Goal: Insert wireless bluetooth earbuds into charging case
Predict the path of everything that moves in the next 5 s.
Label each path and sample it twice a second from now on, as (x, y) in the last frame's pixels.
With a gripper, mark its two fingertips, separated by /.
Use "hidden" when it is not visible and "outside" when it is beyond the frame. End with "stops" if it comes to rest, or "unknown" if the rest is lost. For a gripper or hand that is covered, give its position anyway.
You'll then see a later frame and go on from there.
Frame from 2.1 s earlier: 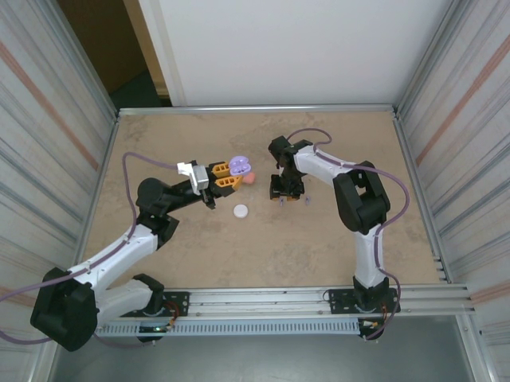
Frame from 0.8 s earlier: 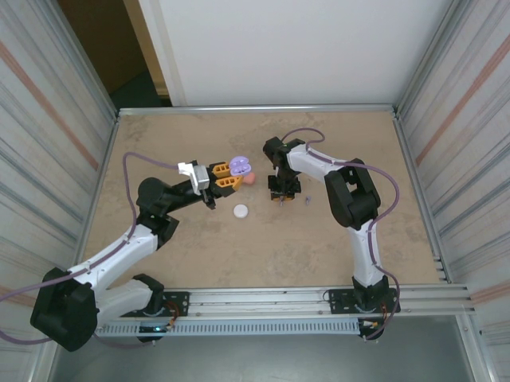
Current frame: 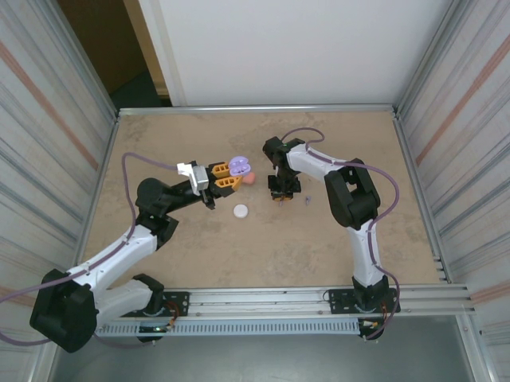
purple charging case: (240, 166) (240, 166) (244, 166) (249, 165) stops
purple earbud: (281, 202) hidden hidden hidden (266, 161) (257, 162) (252, 164) (251, 165) stops
robot's left gripper: (239, 170)/(241, 176) (239, 170)/(242, 176) (244, 169)/(246, 174) (249, 169)/(250, 174) (252, 169)/(254, 174) stops
robot's right gripper: (278, 198)/(282, 198) (280, 185)/(283, 185) (282, 166)/(285, 166) (280, 156)/(282, 155) (266, 149)/(268, 148) (256, 153)/(258, 151) (251, 156)/(253, 154) (251, 159)/(253, 157) stops

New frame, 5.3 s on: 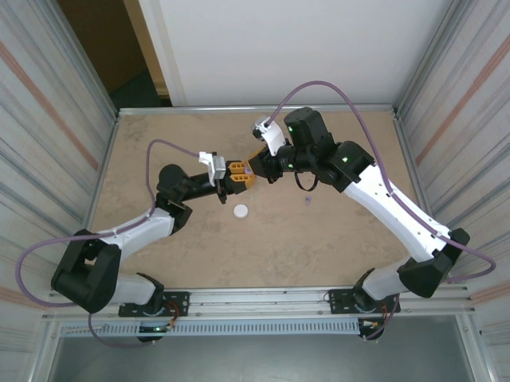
purple charging case: (253, 166) (253, 166) (253, 166) (253, 165) (252, 163) (250, 165) (249, 171) (248, 176) stops
purple earbud: (249, 169) (249, 169) (248, 169) (248, 168) (248, 166) (246, 168) (245, 174) (244, 178) stops
robot's left gripper: (254, 169)/(256, 175) (254, 169)/(256, 175) (254, 169)/(255, 174) (254, 169)/(255, 174) (252, 166)/(254, 171) (248, 167)/(249, 172) (246, 173)/(248, 179) (247, 178)/(248, 185) stops
robot's right gripper: (248, 159)/(250, 157) (249, 159)/(251, 157) (249, 161)/(252, 159) (247, 164)/(254, 156) (266, 154)/(275, 149) (299, 163)/(308, 163) (308, 182)/(317, 184) (309, 191)/(318, 194) (308, 194)/(317, 196) stops

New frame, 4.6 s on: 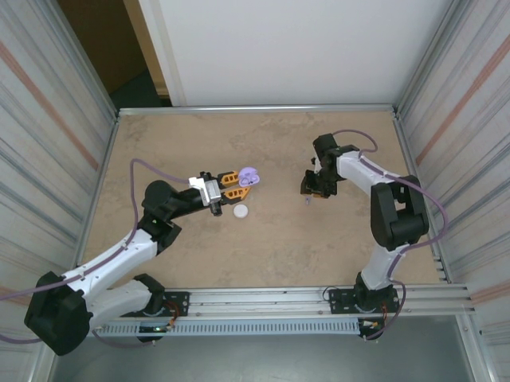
purple charging case: (249, 177) (249, 177) (249, 177) (249, 176) (251, 175) (258, 172) (266, 169) (272, 167) stops
purple earbud: (245, 179) (245, 179) (245, 179) (245, 179) (247, 178) (255, 174) (262, 171) (269, 169) stops
robot's left gripper: (248, 180)/(250, 186) (248, 180)/(250, 186) (248, 180)/(250, 186) (248, 180)/(250, 186) (250, 178)/(252, 185) (261, 173)/(263, 178) (270, 172)/(272, 177) stops
robot's right gripper: (305, 192)/(314, 194) (304, 196)/(312, 197) (304, 195)/(310, 196) (306, 195)/(310, 196) (307, 193)/(310, 193) (307, 174)/(310, 175) (300, 163)/(303, 164) (285, 155)/(288, 155) (278, 155)/(281, 156) stops

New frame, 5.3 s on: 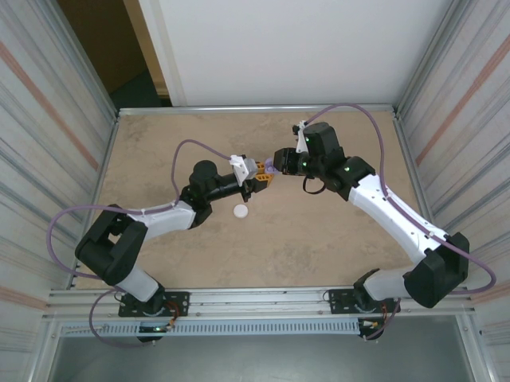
robot's right gripper: (275, 156)/(279, 157) (273, 155)/(281, 156) (290, 147)/(298, 148) (280, 153)/(291, 155) (278, 157)/(290, 157) (273, 163)/(282, 159) (265, 170)/(274, 166) (264, 172)/(272, 166) (263, 174)/(271, 165) stops

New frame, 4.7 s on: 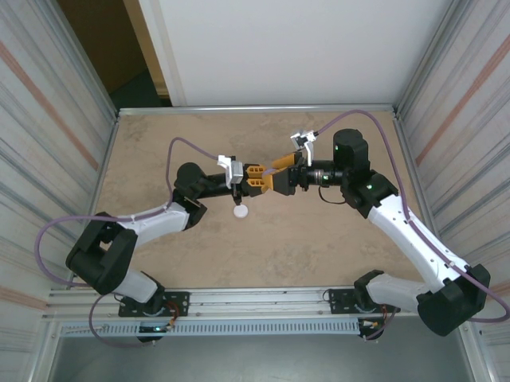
purple charging case: (270, 174) (270, 173) (269, 170) (263, 168) (257, 172) (253, 182) (250, 192) (257, 202) (265, 205) (271, 208) (273, 210)
robot's left gripper: (271, 174)/(272, 180) (271, 174)/(272, 180) (268, 171)/(269, 177) (263, 168)/(264, 174) (254, 170)/(256, 176) (246, 180)/(248, 185) (247, 194)/(249, 198) (257, 206)/(259, 209) (267, 207)/(270, 210) (273, 208)/(275, 210) (274, 211)/(277, 213)
robot's right gripper: (264, 176)/(272, 164) (264, 176)/(271, 164) (265, 175)/(274, 163) (285, 161)/(299, 151) (302, 168)/(321, 160) (303, 172)/(323, 166) (303, 169)/(322, 166) (306, 172)/(325, 171) (310, 175)/(331, 174) (311, 177)/(333, 178) (313, 177)/(334, 178)

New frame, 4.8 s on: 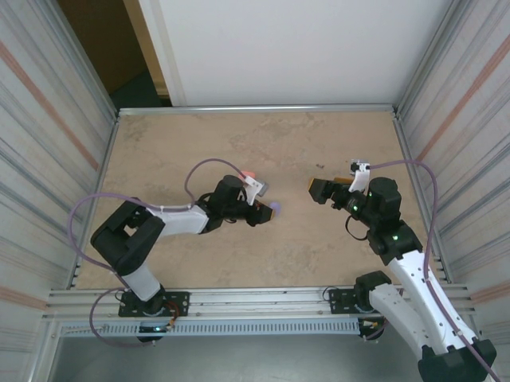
purple charging case: (273, 209) (273, 212) (273, 213) (275, 216) stops
robot's left gripper: (273, 210)/(276, 212) (274, 214)/(276, 215) (273, 214)/(277, 216) (272, 215)/(278, 218) (272, 213)/(279, 216) (271, 206)/(279, 210) (256, 198)/(267, 204) (224, 180)/(242, 187) (187, 172)/(214, 178) (160, 170)/(191, 170) (156, 170)/(187, 170)
robot's right gripper: (313, 177)/(334, 178) (313, 177)/(334, 178) (313, 178)/(334, 178) (313, 178)/(334, 178) (313, 179)/(334, 179) (313, 179)/(335, 180) (315, 181)/(338, 183) (319, 183)/(342, 187) (323, 185)/(348, 188) (332, 183)/(361, 186) (341, 181)/(369, 184)

